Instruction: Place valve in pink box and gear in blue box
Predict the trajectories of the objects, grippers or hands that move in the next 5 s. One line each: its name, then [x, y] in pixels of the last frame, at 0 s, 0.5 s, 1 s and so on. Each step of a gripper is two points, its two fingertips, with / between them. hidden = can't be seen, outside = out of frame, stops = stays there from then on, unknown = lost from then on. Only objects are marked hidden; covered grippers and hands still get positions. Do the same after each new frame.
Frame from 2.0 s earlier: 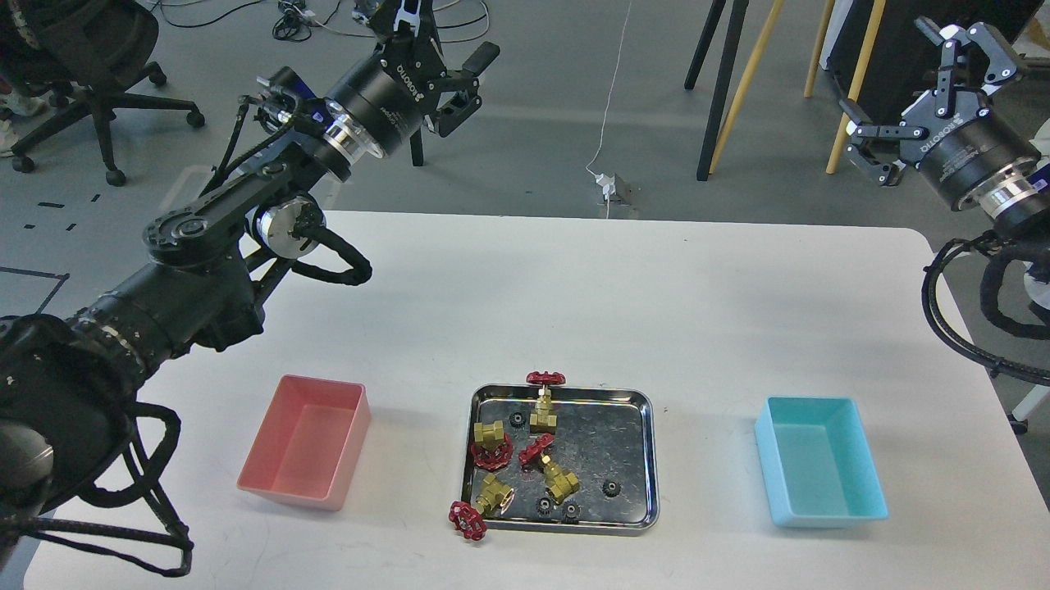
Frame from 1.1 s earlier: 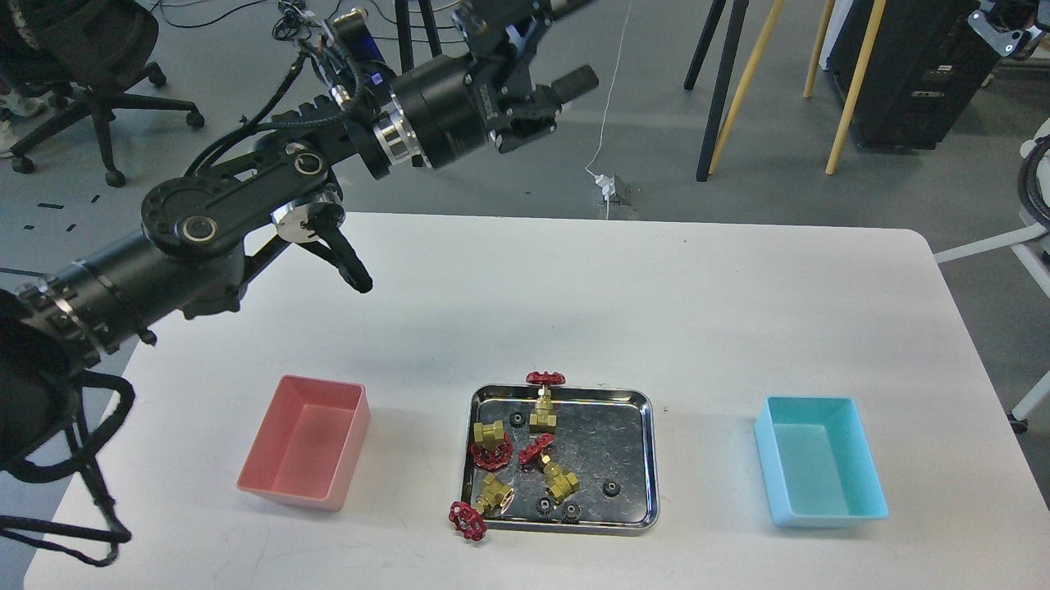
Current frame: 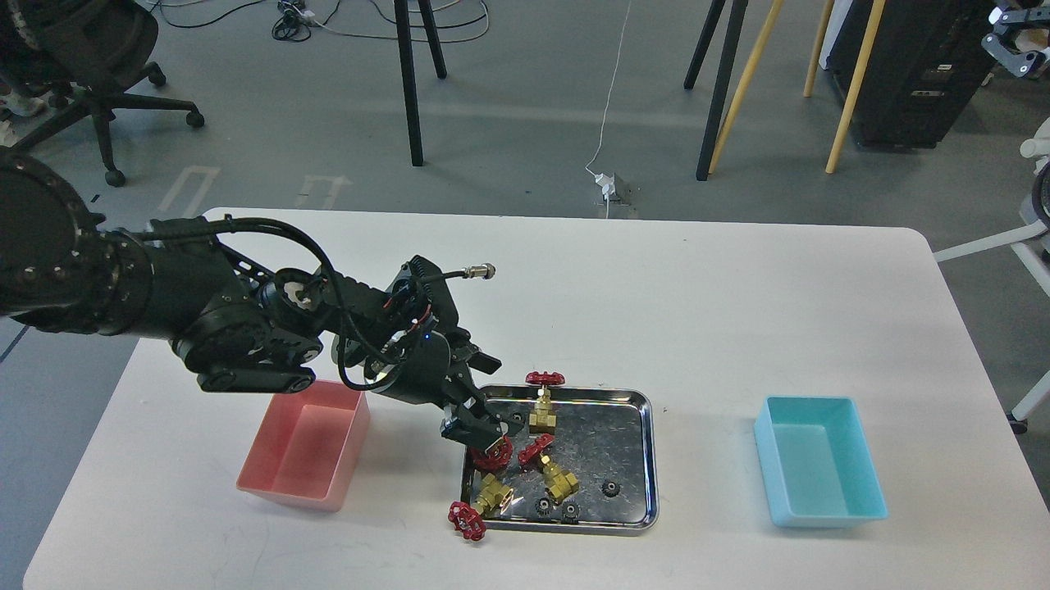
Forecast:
brass valve with red handwheel: [491, 446] [491, 446] [491, 446] [491, 443] [500, 385] [357, 356] [273, 427] [296, 426] [295, 446] [292, 464] [290, 463]
robot's left gripper: [510, 427]/[488, 372] [495, 445]/[477, 400] [491, 452]/[476, 414] [484, 439]/[481, 431] [488, 380]/[487, 377] [357, 344]/[354, 340] [256, 425]/[253, 421] [283, 422]/[280, 418] [289, 436]/[275, 418] [304, 408]/[280, 379] [388, 38]/[388, 82]
robot's right gripper: outside outside outside outside outside outside outside outside outside outside [727, 141]/[769, 176]

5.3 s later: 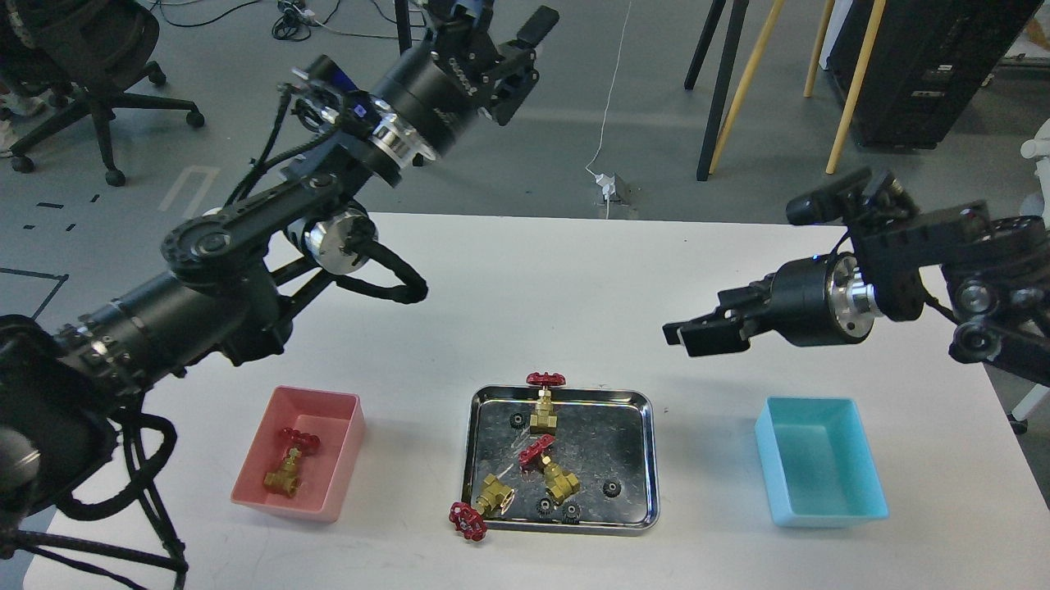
small black gear: [610, 487] [610, 487] [610, 487] [610, 487] [610, 487] [608, 489] [605, 492] [603, 495] [602, 482] [707, 435] [804, 429]
robot's left gripper: outside/[558, 35] [616, 49]/[622, 107] [621, 49]/[627, 108] stops
robot's right gripper: [665, 337]/[714, 307] [652, 449]/[682, 415] [615, 487]/[637, 455] [592, 502]/[610, 472] [604, 499]/[622, 473] [598, 497]/[617, 471] [592, 500]/[609, 473] [592, 496]/[607, 473] [592, 488]/[597, 479] [664, 401]/[670, 393] [816, 433]/[840, 418]

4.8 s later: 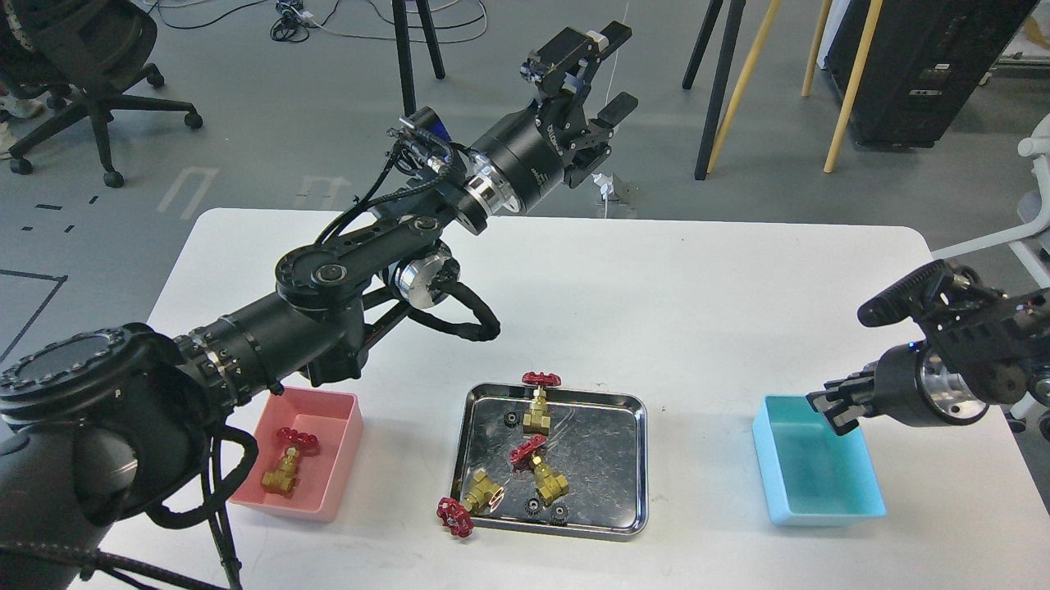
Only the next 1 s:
small black gear: [815, 402] [791, 458] [784, 481]
robot's left gripper: [621, 51]/[628, 114] [622, 51]/[629, 114] [587, 34]/[597, 101]
robot's right gripper: [797, 387]/[805, 381] [797, 434]/[854, 401] [756, 173]/[794, 220]

